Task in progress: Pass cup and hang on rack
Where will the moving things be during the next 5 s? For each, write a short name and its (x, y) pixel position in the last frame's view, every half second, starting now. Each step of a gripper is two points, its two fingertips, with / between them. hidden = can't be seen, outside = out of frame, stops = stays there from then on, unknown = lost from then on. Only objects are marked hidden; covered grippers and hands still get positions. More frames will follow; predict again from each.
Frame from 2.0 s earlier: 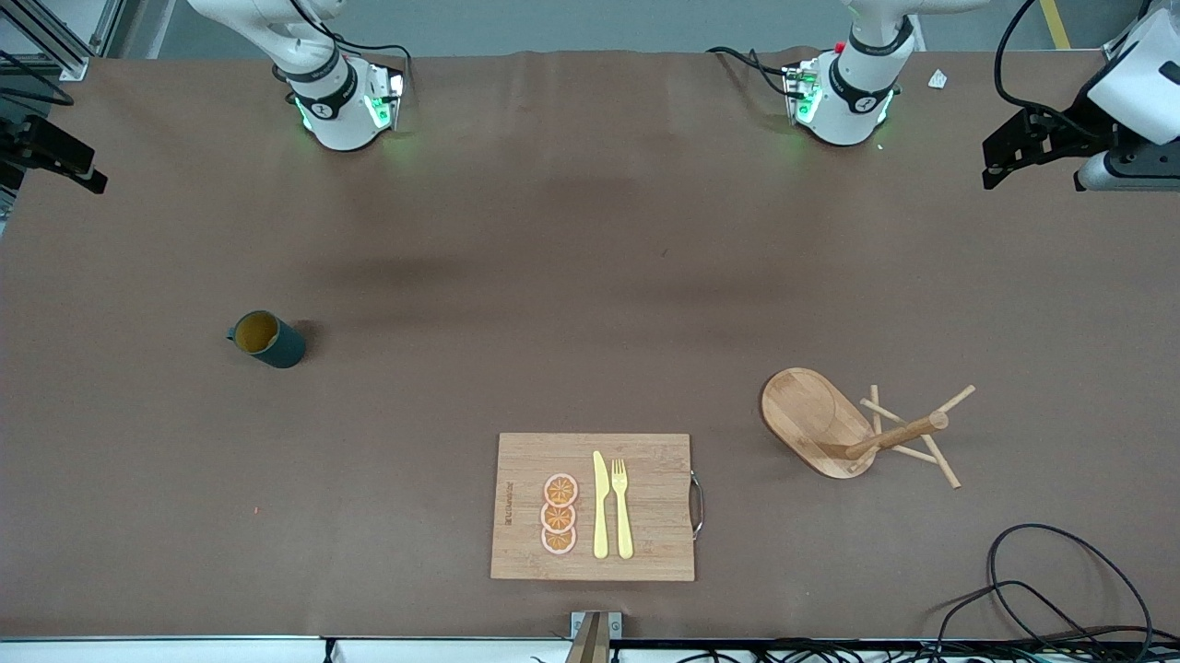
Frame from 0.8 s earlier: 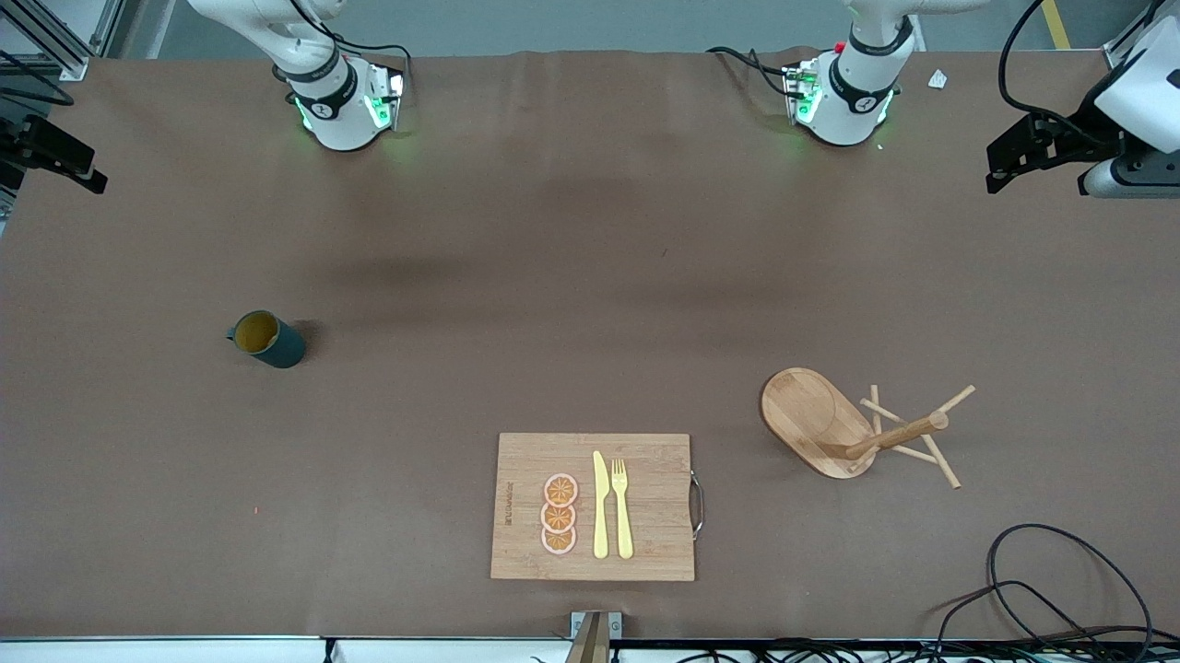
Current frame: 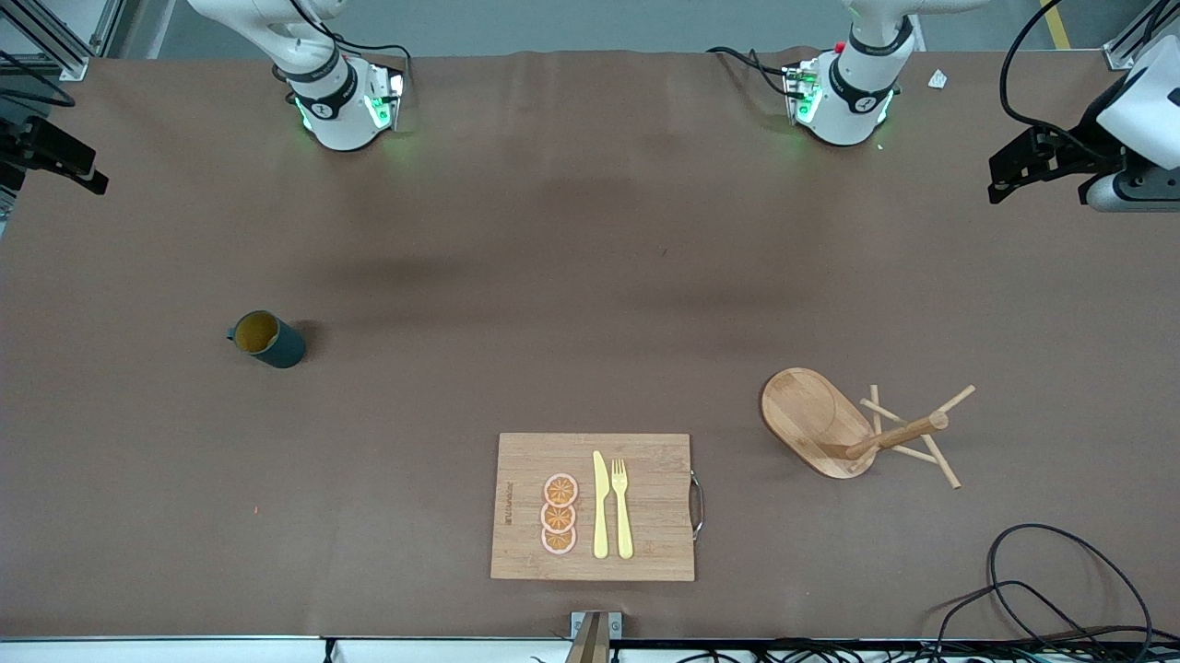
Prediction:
dark teal mug: (267, 339) (267, 339) (267, 339) (267, 339) (267, 339) (267, 339) (267, 339) (267, 339) (268, 340) (270, 340) (363, 325)
robot's right gripper: (24, 183)/(102, 187) (32, 185)/(109, 189) (31, 185)/(108, 189) (30, 186)/(106, 190) (17, 184)/(94, 189) (46, 256)/(115, 263) (134, 341)/(193, 330) (194, 358)/(241, 335) (219, 357)/(240, 346) (239, 347)/(242, 346) (304, 334)/(307, 333)

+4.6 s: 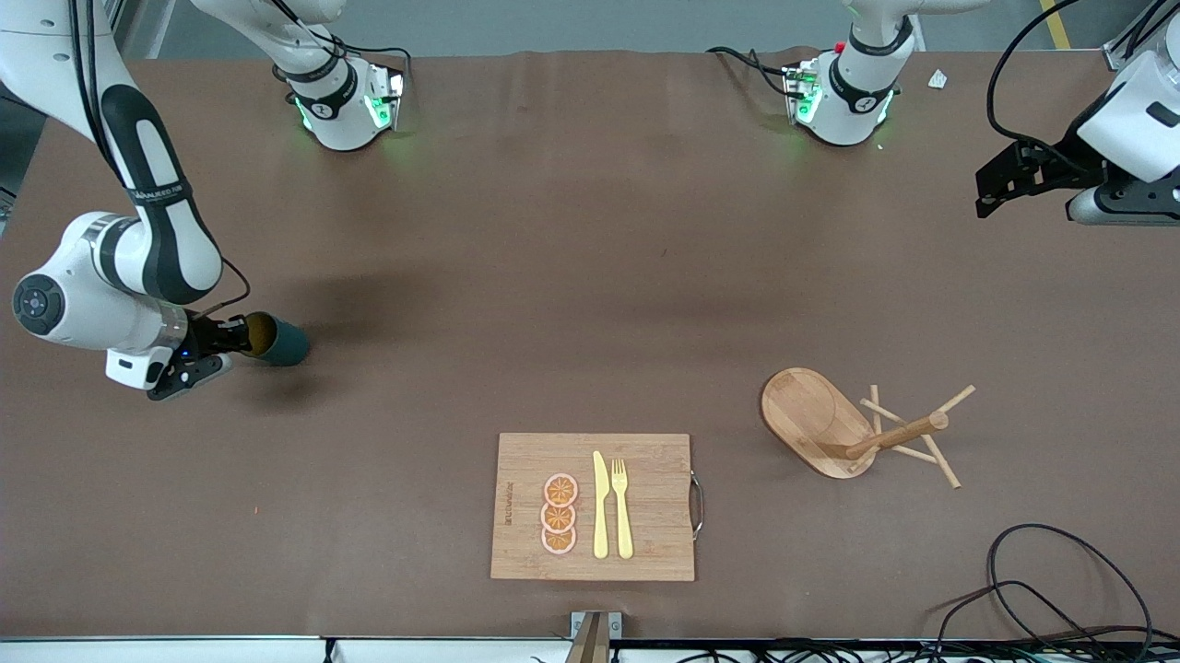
dark teal mug: (273, 339) (375, 323) (477, 307) (565, 302) (617, 302) stops
robot's left gripper: (981, 212)/(1064, 214) (980, 212)/(1062, 214) (979, 212)/(1061, 215) (979, 212)/(1061, 214) (979, 212)/(1061, 214) (962, 220)/(1042, 221) (899, 233)/(976, 232) (815, 250)/(886, 240) (683, 269)/(746, 249) (597, 265)/(647, 238) (573, 266)/(610, 234)
robot's right gripper: (243, 346)/(245, 345) (315, 332)/(317, 331) (448, 303)/(451, 303) (541, 298)/(544, 298) (595, 299)/(597, 299) (596, 298)/(615, 300) (555, 288)/(609, 295) (397, 309)/(454, 326) (241, 326)/(304, 332) (102, 315)/(167, 316) (70, 317)/(139, 319)

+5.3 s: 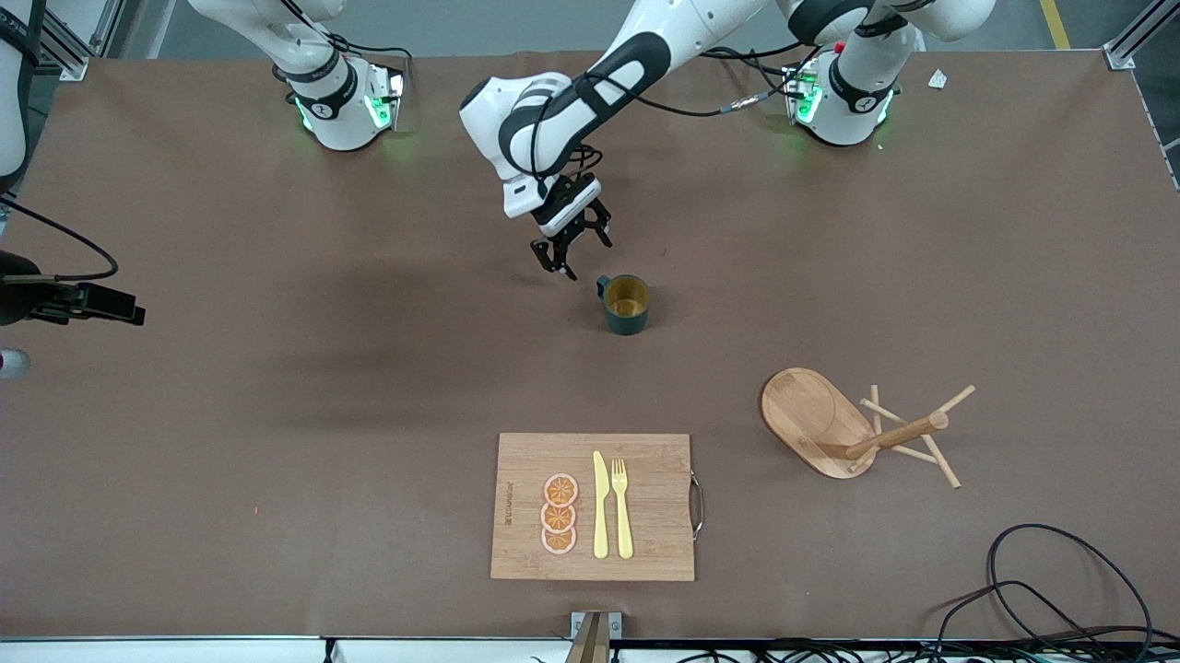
dark teal mug: (625, 304) (625, 304) (625, 304) (628, 307) (626, 321) (646, 324) (672, 325) (716, 332) (757, 349) (786, 380) (808, 406)
robot's left gripper: (575, 276)/(607, 246) (592, 290)/(617, 264) (601, 291)/(618, 273) (612, 294)/(618, 286) (604, 307)/(611, 299) (615, 316)/(623, 307) (646, 302)/(655, 292) (697, 308)/(706, 297) (755, 327)/(762, 315) (793, 357)/(798, 344) (824, 399)/(825, 384)
robot's right gripper: (68, 316)/(138, 317) (78, 306)/(145, 314) (88, 279)/(158, 285) (54, 226)/(128, 233) (64, 195)/(138, 202) (47, 179)/(122, 186) (43, 166)/(118, 176) (39, 163)/(114, 174) (43, 168)/(117, 179) stops

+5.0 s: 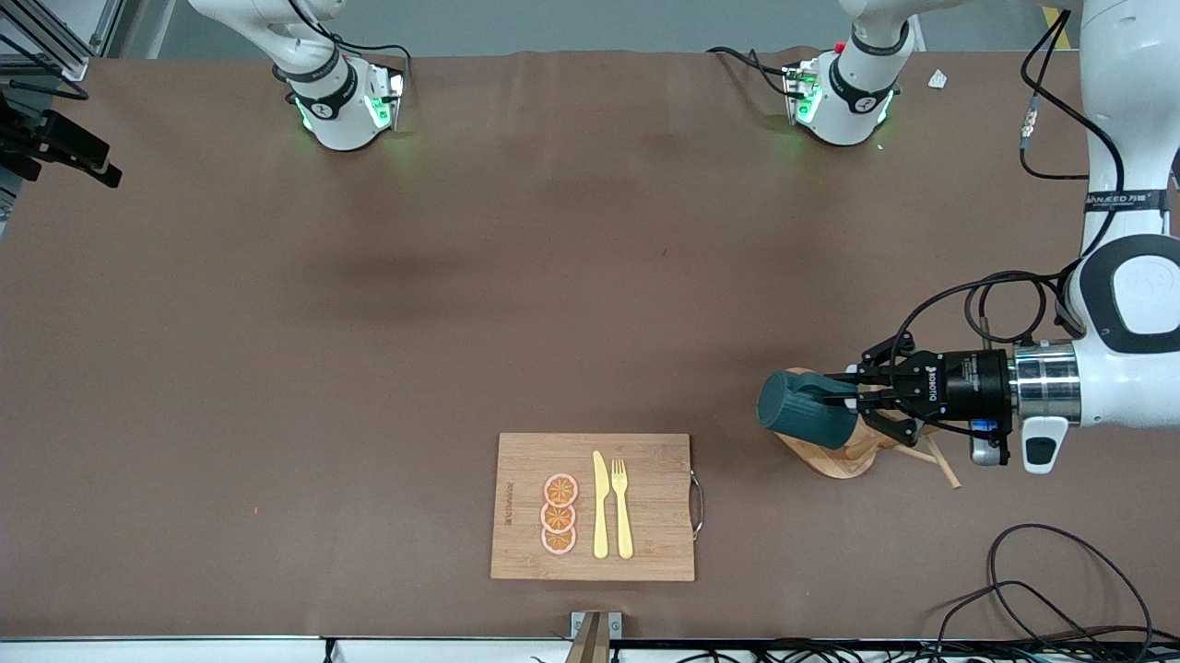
dark teal mug: (808, 407) (810, 396) (823, 395) (833, 395) (842, 398) (853, 401) (862, 404) (867, 405) (865, 416) stops
robot's left gripper: (825, 398)/(825, 383) (828, 389)/(829, 373) (846, 389)/(847, 373) (853, 392)/(854, 377) (862, 394)/(862, 379) (875, 398)/(876, 383) (885, 400)/(885, 386) (885, 401)/(886, 387) (888, 411)/(889, 379) (894, 427)/(895, 363) (879, 416)/(881, 349)

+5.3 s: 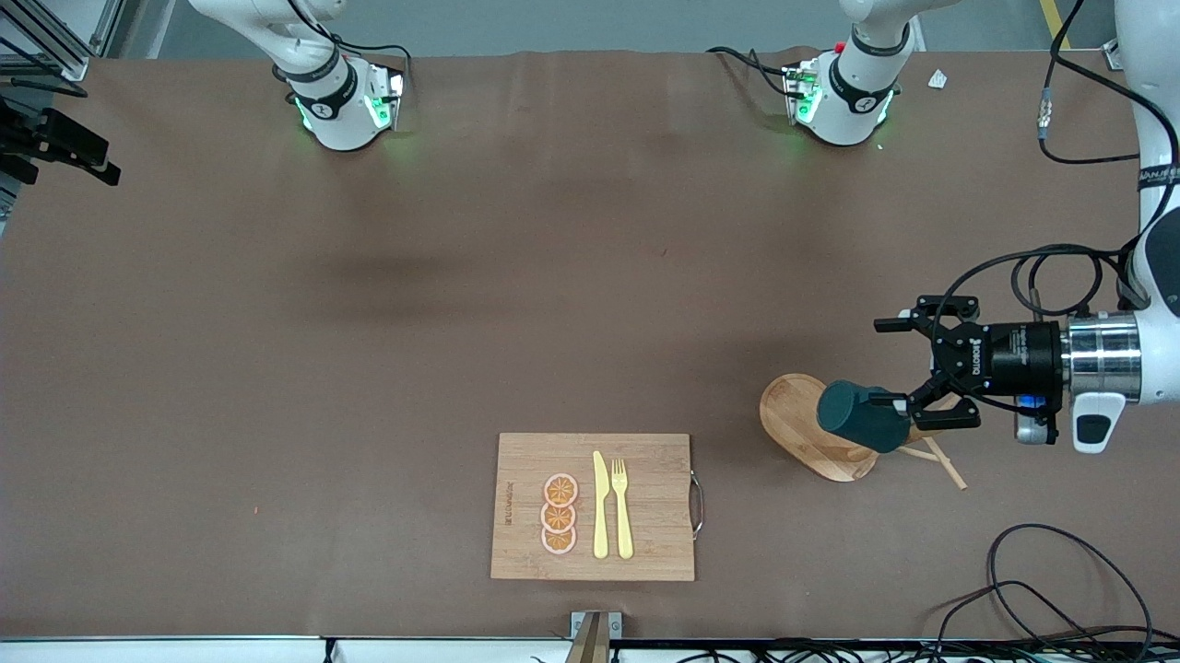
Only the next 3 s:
robot's left gripper: (871, 397)/(875, 329) (829, 364)/(851, 307) (837, 340)/(893, 309) (896, 302)/(971, 283) (962, 260)/(1046, 249) (968, 222)/(1049, 216) (969, 207)/(1049, 204)

